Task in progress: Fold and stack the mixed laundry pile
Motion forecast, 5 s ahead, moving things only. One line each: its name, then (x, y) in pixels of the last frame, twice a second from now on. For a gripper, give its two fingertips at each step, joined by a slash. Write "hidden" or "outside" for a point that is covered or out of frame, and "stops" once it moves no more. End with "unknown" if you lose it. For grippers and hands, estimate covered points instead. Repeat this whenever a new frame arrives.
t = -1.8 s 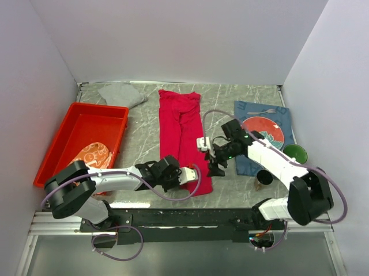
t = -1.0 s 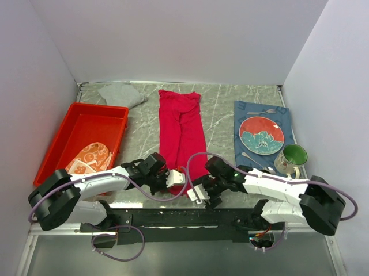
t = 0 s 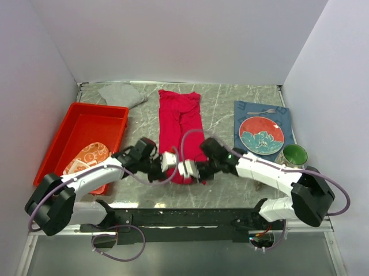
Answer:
crimson red cloth: (182, 138) (182, 132) (181, 126) (181, 122) (181, 122) (181, 122) (181, 122) (181, 122) (182, 125) (183, 125) (184, 117)
robot's left gripper: (167, 178)/(167, 178) (170, 134)/(170, 134) (165, 117)/(169, 122) (158, 111)/(164, 122) (168, 147)/(171, 158) (166, 145)/(168, 155) (163, 137)/(167, 149) (164, 144)/(166, 155) (165, 148)/(165, 148) (168, 154)/(168, 154) (167, 106)/(167, 106)
robot's right gripper: (194, 179)/(194, 179) (193, 131)/(193, 131) (188, 118)/(190, 112) (200, 136)/(199, 122) (201, 155)/(198, 141) (200, 153)/(199, 140) (199, 150)/(198, 136) (199, 158)/(194, 144) (197, 150)/(197, 150) (204, 148)/(204, 148) (200, 102)/(200, 102)

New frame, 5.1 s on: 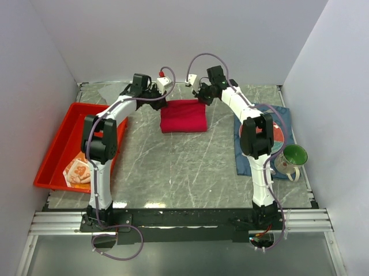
crimson red cloth: (184, 116) (183, 114) (183, 114) (183, 114) (183, 115) (165, 106) (140, 93) (127, 91) (122, 94) stops
robot's left gripper: (167, 105)/(167, 105) (155, 91)/(169, 94) (149, 105)/(161, 98) (160, 118)/(173, 110) (171, 113)/(171, 113) (155, 97)/(155, 97) (129, 79)/(129, 79) (102, 74)/(109, 74) (73, 87)/(87, 77) (65, 117)/(77, 102) (96, 158)/(107, 142)
robot's right gripper: (200, 101)/(200, 101) (194, 102)/(202, 90) (191, 108)/(191, 108) (190, 126)/(190, 126) (190, 126)/(190, 126) (193, 114)/(196, 113) (194, 121)/(196, 120) (195, 127)/(197, 125) (197, 127)/(199, 125) (185, 119)/(189, 106) (179, 144)/(182, 136)

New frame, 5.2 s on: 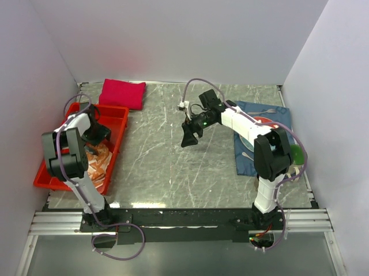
orange rabbit-print towel: (88, 166) (97, 147) (132, 103) (181, 145) (180, 147) (180, 147) (180, 147) (180, 147) (182, 143) (184, 135) (187, 129)
robot's left gripper: (97, 154)/(108, 141) (91, 128)/(91, 128) (134, 85)/(134, 85) (182, 129)/(185, 129) (148, 106)/(165, 105) (131, 142)/(147, 139) (126, 146)/(143, 142) (125, 147)/(143, 144) (126, 147)/(143, 144) (137, 141)/(152, 144) (165, 130)/(175, 140)
robot's right gripper: (181, 146)/(184, 137) (183, 144)/(184, 134) (186, 127)/(185, 112) (195, 147)/(196, 134) (205, 160)/(198, 142) (188, 172)/(174, 160) (181, 183)/(171, 176) (177, 181)/(172, 176) (178, 179)/(175, 176) (183, 147)/(183, 147) (212, 119)/(212, 119)

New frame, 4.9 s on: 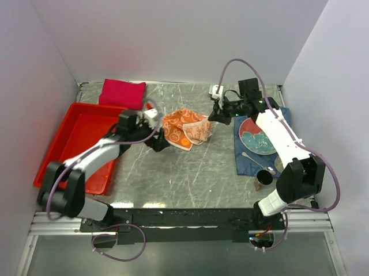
orange rabbit-print towel: (186, 129) (189, 129) (189, 129) (189, 129) (189, 129) (189, 90) (209, 84) (196, 128) (184, 142) (183, 143) (182, 153)
robot's left gripper: (159, 134)/(170, 144) (182, 115)/(189, 124) (184, 129)/(190, 132) (187, 130)/(190, 131) (186, 128)/(186, 128) (166, 58)/(166, 58) (162, 37)/(162, 37) (162, 72)/(162, 72) (164, 96)/(164, 96) (161, 96)/(161, 96) (161, 128)/(161, 128)
robot's right gripper: (208, 119)/(208, 119) (217, 120)/(217, 120) (216, 120)/(216, 120) (216, 120)/(216, 120) (217, 119)/(217, 119) (228, 60)/(228, 60) (263, 24)/(263, 24) (235, 61)/(235, 61) (209, 96)/(209, 96) (207, 93)/(207, 93) (206, 137)/(206, 137)

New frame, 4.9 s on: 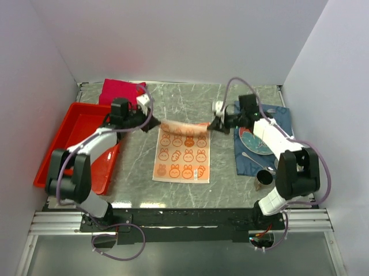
orange rabbit-print towel: (182, 152) (182, 158) (182, 159) (182, 159) (182, 160) (182, 160) (182, 160) (184, 156) (185, 154) (186, 159) (186, 163)
robot's left gripper: (161, 123)/(161, 123) (161, 159)/(161, 159) (157, 159)/(157, 159) (158, 165)/(159, 169) (150, 140)/(159, 149) (161, 121)/(169, 129) (163, 130)/(167, 139) (164, 134)/(164, 134) (160, 128)/(160, 128) (163, 151)/(163, 151) (162, 160)/(162, 160)
robot's right gripper: (207, 129)/(207, 129) (205, 166)/(205, 166) (205, 164)/(205, 164) (206, 172)/(205, 170) (204, 151)/(205, 143) (200, 141)/(203, 132) (203, 141)/(203, 138) (202, 134)/(202, 134) (206, 132)/(206, 132) (210, 154)/(210, 154) (209, 162)/(209, 162)

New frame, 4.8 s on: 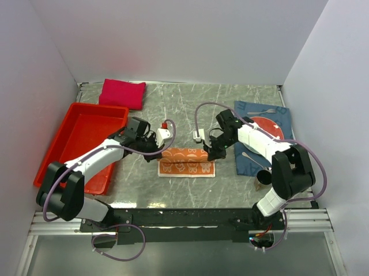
orange rabbit-print towel: (186, 163) (186, 164) (187, 164) (187, 158) (186, 153) (185, 153) (186, 149) (187, 140) (177, 146) (176, 150) (175, 152)
robot's left gripper: (162, 157)/(162, 157) (161, 162)/(163, 166) (165, 154)/(168, 158) (168, 160)/(169, 161) (164, 153)/(173, 154) (165, 151)/(173, 152) (158, 150)/(166, 149) (156, 150)/(161, 148) (159, 155)/(162, 154) (159, 155)/(162, 154) (142, 151)/(152, 145)
robot's right gripper: (209, 160)/(209, 160) (210, 171)/(209, 166) (213, 153)/(213, 153) (209, 150)/(209, 150) (206, 135)/(211, 132) (204, 146)/(210, 145) (208, 140)/(208, 140) (198, 127)/(198, 127) (182, 141)/(182, 141) (177, 154)/(177, 154) (171, 166)/(172, 160)

